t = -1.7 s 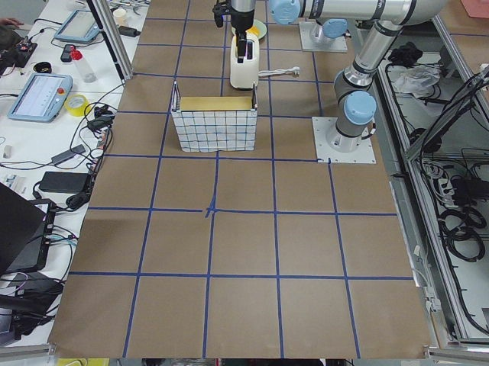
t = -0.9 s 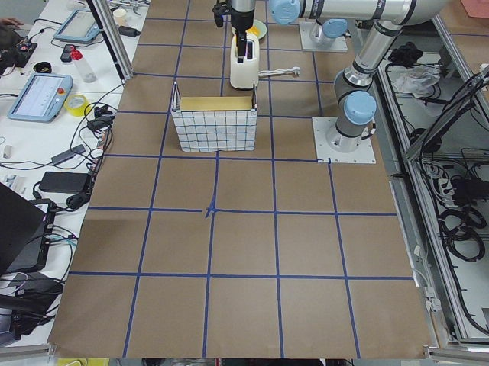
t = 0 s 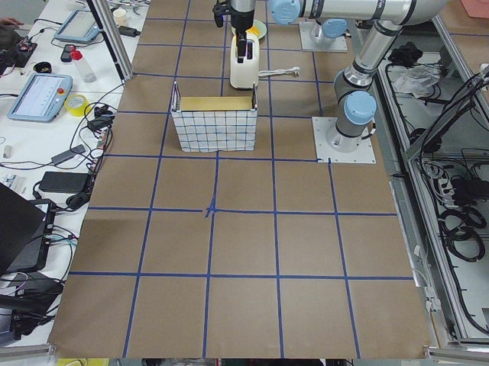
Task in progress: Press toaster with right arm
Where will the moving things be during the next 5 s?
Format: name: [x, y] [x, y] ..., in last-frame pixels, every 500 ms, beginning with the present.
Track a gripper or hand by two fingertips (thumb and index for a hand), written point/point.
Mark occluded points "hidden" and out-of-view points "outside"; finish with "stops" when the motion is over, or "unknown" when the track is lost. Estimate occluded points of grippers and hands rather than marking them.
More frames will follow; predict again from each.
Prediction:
robot's right gripper: outside outside outside [239, 9]/[239, 9] [243, 21]/[243, 21] [244, 27]/[244, 27] [245, 30]/[245, 30] stops

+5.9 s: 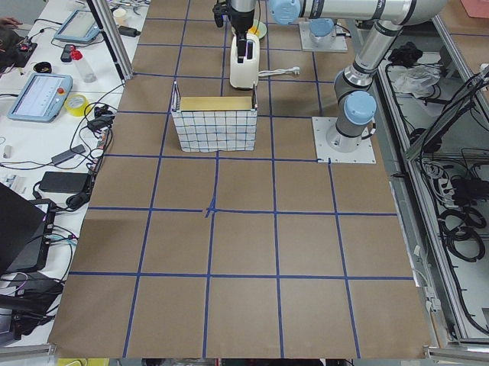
human hand: [18, 27]/[24, 24] [18, 27]/[24, 24] [18, 27]/[24, 24] [18, 27]/[24, 24] [18, 27]/[24, 24] [14, 22]/[21, 20] [9, 18]/[18, 16] [7, 15]/[16, 14] outside outside outside
robot's right gripper: [246, 40]/[246, 40] [246, 42]/[246, 42] [246, 42]/[246, 42] [246, 42]/[246, 42] [245, 38]/[245, 38] [242, 31]/[242, 31] [236, 12]/[236, 12] outside outside stops

